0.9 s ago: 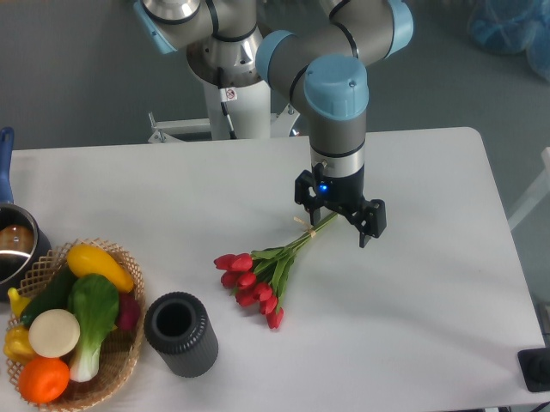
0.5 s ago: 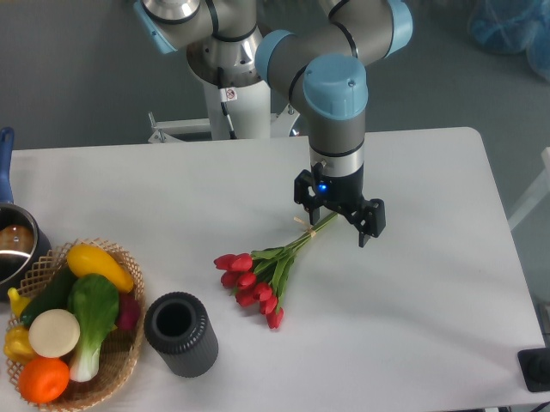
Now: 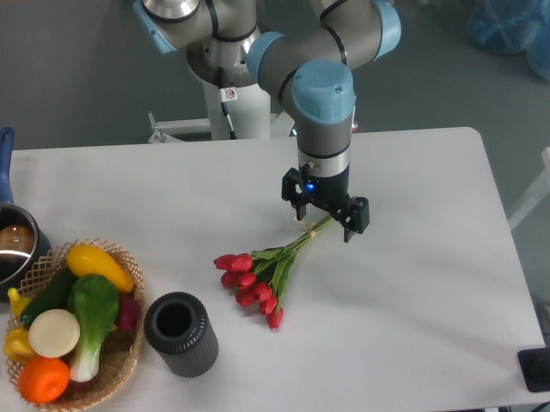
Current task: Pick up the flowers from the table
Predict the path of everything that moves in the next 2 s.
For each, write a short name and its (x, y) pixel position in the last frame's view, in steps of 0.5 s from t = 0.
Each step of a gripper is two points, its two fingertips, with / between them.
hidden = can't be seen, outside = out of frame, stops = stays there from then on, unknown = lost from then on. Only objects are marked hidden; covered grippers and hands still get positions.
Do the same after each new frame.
gripper: (348, 238)/(304, 218) (320, 250)/(281, 227) (298, 268)/(264, 242) (288, 274)/(262, 254) (280, 261)/(280, 261)

